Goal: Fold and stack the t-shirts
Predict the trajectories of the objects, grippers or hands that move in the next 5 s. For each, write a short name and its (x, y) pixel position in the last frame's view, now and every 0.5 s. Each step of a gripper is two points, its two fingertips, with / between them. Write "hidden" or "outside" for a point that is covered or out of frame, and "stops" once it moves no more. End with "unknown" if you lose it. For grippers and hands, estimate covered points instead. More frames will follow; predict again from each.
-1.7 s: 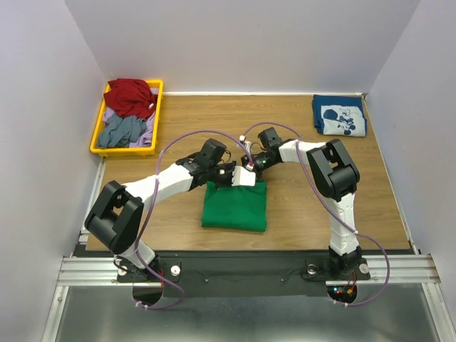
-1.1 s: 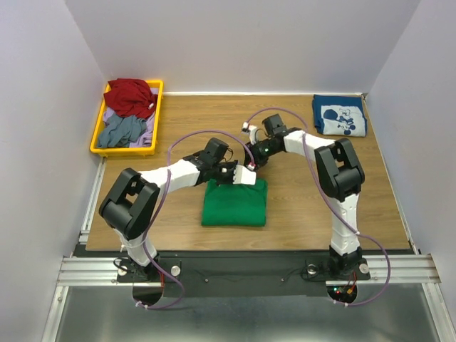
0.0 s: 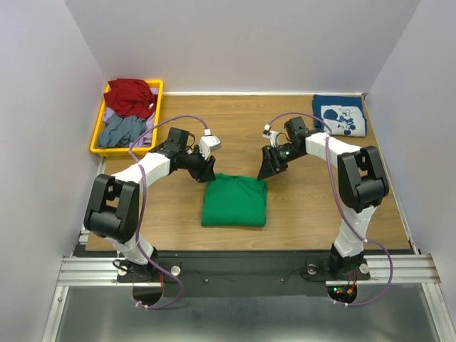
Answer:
green folded t-shirt: (234, 201) (234, 201) (234, 201) (234, 201) (234, 201) (237, 197) (241, 193) (241, 193) (240, 191) (239, 188) (241, 185)
left gripper: (207, 182)/(215, 178) (207, 181)/(216, 177) (207, 180)/(216, 177) (253, 221)/(256, 217) (253, 225)/(256, 220) (235, 204)/(241, 199) (209, 175)/(216, 170) (211, 175)/(215, 172) (211, 172)/(215, 169) (202, 160)/(209, 155) (218, 168)/(223, 163)
right gripper: (257, 180)/(264, 179) (259, 182)/(264, 182) (260, 185)/(264, 185) (262, 185)/(266, 183) (264, 177)/(268, 177) (263, 170)/(269, 169) (255, 169)/(263, 168) (248, 188)/(255, 186) (249, 200)/(255, 198) (251, 190)/(258, 188) (253, 177)/(257, 181)

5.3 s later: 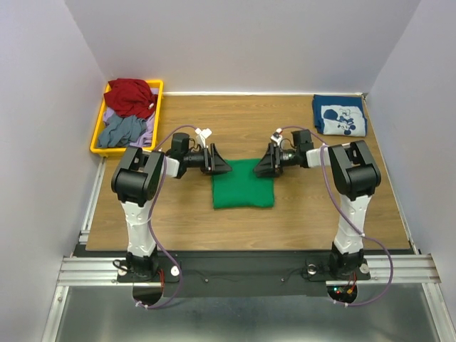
green folded t-shirt: (243, 184) (244, 180) (241, 178) (241, 175) stops
left gripper: (228, 172)/(232, 168) (229, 158)/(235, 155) (230, 159)/(236, 152) (234, 165)/(240, 160) (236, 186)/(243, 182) (231, 189)/(238, 184) (229, 191)/(236, 186) (236, 194)/(250, 185) (252, 206)/(261, 193) (265, 210)/(270, 196) (267, 196)/(271, 189)
right gripper: (254, 170)/(257, 176) (253, 152)/(260, 158) (251, 150)/(257, 159) (250, 152)/(256, 161) (247, 171)/(253, 180) (247, 183)/(252, 191) (251, 191)/(255, 197) (269, 179)/(275, 186) (279, 173)/(287, 182) (282, 172)/(291, 184) (279, 171)/(290, 188)

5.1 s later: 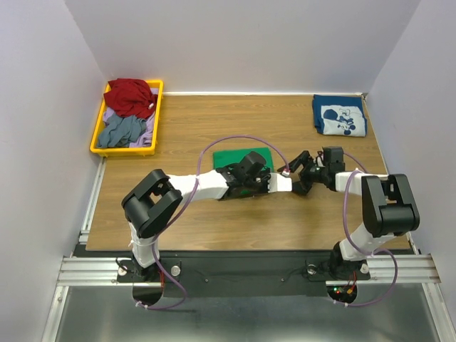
green folded t-shirt: (244, 173) (250, 174) (252, 174) (264, 157) (284, 132) (305, 109) (316, 98) (320, 98) (328, 100) (334, 108) (338, 113)
left gripper: (268, 192)/(271, 187) (272, 184)/(275, 178) (273, 181)/(277, 175) (253, 172)/(260, 158) (228, 165)/(239, 142) (223, 167)/(232, 142) (222, 167)/(231, 141) (222, 167)/(231, 141) (222, 168)/(232, 142) (223, 171)/(233, 145) (223, 173)/(234, 148)
right gripper: (278, 170)/(289, 189) (275, 160)/(279, 180) (279, 155)/(282, 171) (285, 139)/(289, 150) (296, 114)/(300, 122) (316, 89)/(318, 98) (323, 78)/(324, 86) (329, 76)/(330, 84) (339, 80)/(340, 88) (350, 92)/(350, 101) (353, 104)/(354, 113)

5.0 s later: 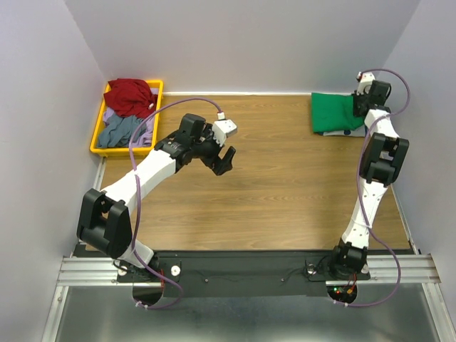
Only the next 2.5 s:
left gripper: (223, 173)/(234, 148) (223, 174)/(233, 148) (218, 172)/(227, 145) (214, 168)/(221, 141) (199, 152)/(198, 123) (188, 163)/(187, 133)
right gripper: (353, 104)/(354, 113) (353, 101)/(355, 117) (357, 101)/(359, 115) (358, 107)/(359, 123) (361, 111)/(371, 117) (329, 151)/(346, 151)

